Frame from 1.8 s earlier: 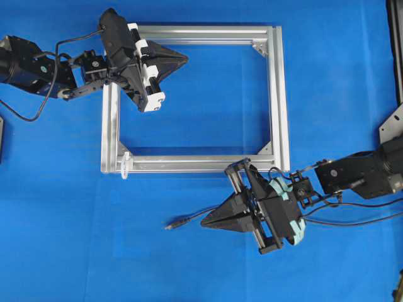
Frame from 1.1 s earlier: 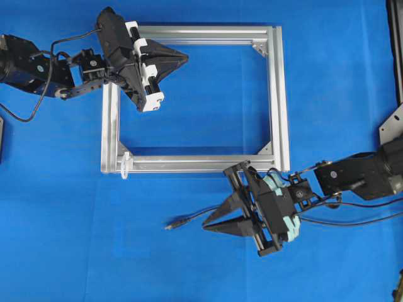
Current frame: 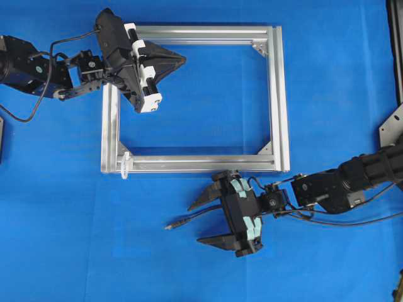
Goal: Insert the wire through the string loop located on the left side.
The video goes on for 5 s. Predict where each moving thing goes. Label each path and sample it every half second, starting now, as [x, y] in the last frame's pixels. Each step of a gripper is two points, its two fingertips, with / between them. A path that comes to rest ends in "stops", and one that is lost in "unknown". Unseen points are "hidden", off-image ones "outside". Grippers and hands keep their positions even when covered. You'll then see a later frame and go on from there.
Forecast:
black wire with plug: [283, 215] [284, 218] [283, 220] [283, 219] [283, 218] [283, 218] [283, 218] [283, 208] [282, 188] [279, 182] [268, 190]
robot's right gripper: [197, 246]/[189, 209] [195, 226]/[194, 223] [195, 223]/[195, 222] [195, 222]/[195, 222] [197, 223]/[196, 222] [197, 223]/[196, 222] [197, 224]/[197, 223] [196, 211]/[196, 210] [195, 161]/[195, 161] [189, 163]/[189, 162] [162, 166]/[162, 166]

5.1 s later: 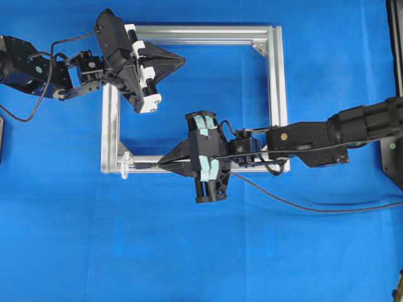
black wire with plug: [266, 192] [265, 192] [264, 192] [264, 192] [264, 192] [264, 193] [254, 193] [250, 193] stops
robot's left gripper: [184, 61]/[185, 64] [184, 62]/[185, 64] [184, 62]/[185, 64] [184, 61]/[185, 64] [184, 62]/[185, 64] [184, 62]/[185, 64] [185, 62]/[186, 65] [187, 62]/[188, 65] [159, 67]/[159, 70] [105, 85]/[106, 88] [102, 125]/[102, 128]
robot's right gripper: [160, 167]/[159, 166] [158, 166]/[158, 166] [158, 167]/[158, 166] [158, 166]/[158, 166] [158, 166]/[158, 166] [159, 167]/[159, 166] [135, 168]/[135, 167] [129, 165]/[129, 165] stops

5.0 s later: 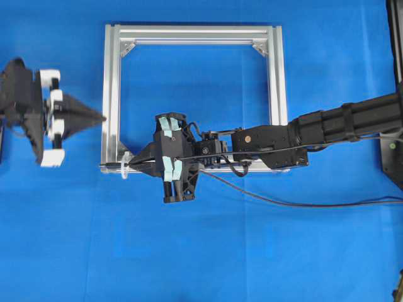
black wire with plug: [250, 193] [250, 193] [250, 193] [250, 193] [250, 193] [250, 193] [250, 193] [250, 194] [249, 196] [240, 196] [221, 197]
robot's left gripper: [102, 122]/[102, 125] [97, 163]/[97, 166] [102, 155]/[98, 173] [107, 145]/[99, 188] [117, 150]/[110, 191] [117, 150]/[110, 191] [119, 163]/[116, 181] [119, 169]/[118, 175] [119, 169]/[118, 175] [99, 165]/[98, 171] [59, 158]/[57, 164]
robot's right gripper: [129, 165]/[129, 165] [129, 165]/[129, 165] [129, 165]/[129, 165] [129, 165]/[129, 165] [129, 165]/[129, 165] [129, 165]/[129, 165] [129, 165]/[129, 165] [129, 167]/[129, 166] [129, 182]/[131, 142] stops

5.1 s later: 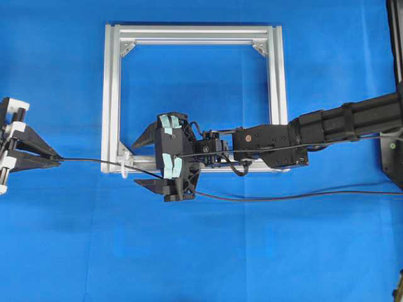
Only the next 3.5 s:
black wire with plug: [217, 198] [224, 195] [232, 192] stops
robot's left gripper: [57, 158]/[55, 164] [56, 158]/[55, 164] [60, 143]/[50, 180] [63, 136]/[53, 175] [63, 117]/[56, 156] stops
robot's right gripper: [130, 185]/[131, 144] [130, 187]/[131, 147] [130, 187]/[131, 146] [127, 181]/[129, 137] [133, 172]/[135, 125] stops

